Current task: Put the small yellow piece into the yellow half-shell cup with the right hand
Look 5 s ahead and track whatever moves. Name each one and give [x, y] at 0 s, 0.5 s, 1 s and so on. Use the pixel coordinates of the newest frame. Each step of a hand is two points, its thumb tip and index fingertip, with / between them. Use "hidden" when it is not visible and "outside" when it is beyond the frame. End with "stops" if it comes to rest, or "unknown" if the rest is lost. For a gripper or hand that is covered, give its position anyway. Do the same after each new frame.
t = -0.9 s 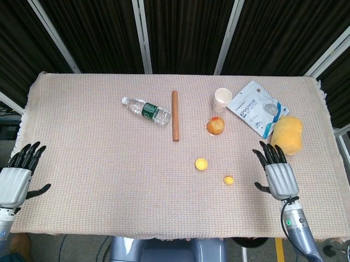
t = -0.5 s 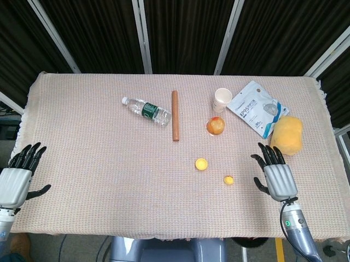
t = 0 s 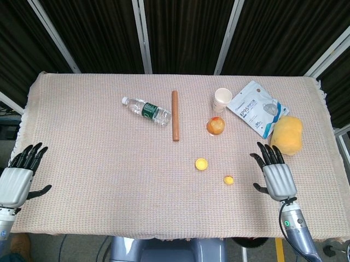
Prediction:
small yellow piece: [229, 180] [229, 180] [229, 180] [229, 180] [229, 180] [229, 180] [228, 180] [225, 177] [214, 169] [202, 165] [197, 165]
left hand: [51, 186]/[48, 147] [51, 186]/[48, 147] [54, 186]/[52, 147] [56, 186]/[55, 148] [57, 187]/[56, 148] [57, 187]/[56, 148] [57, 186]/[56, 148] [58, 186]/[57, 148] stops
right hand: [254, 184]/[250, 154] [250, 186]/[246, 156] [233, 187]/[228, 161] [224, 186]/[220, 163] [229, 186]/[227, 169] [230, 186]/[230, 174] [229, 185]/[229, 175] [225, 182]/[226, 173] [215, 175]/[214, 165] [202, 170]/[202, 160] [198, 171]/[197, 161]

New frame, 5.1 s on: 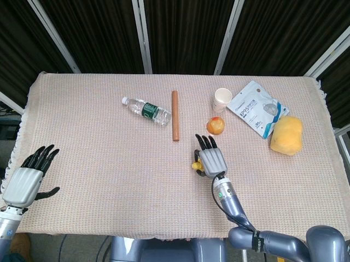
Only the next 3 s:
right hand: [197, 171]/[196, 161] [200, 169]/[199, 159] [203, 167]/[202, 158] [205, 168]/[203, 157] [212, 167]/[206, 145] [240, 169]/[232, 134] [268, 175]/[262, 136]

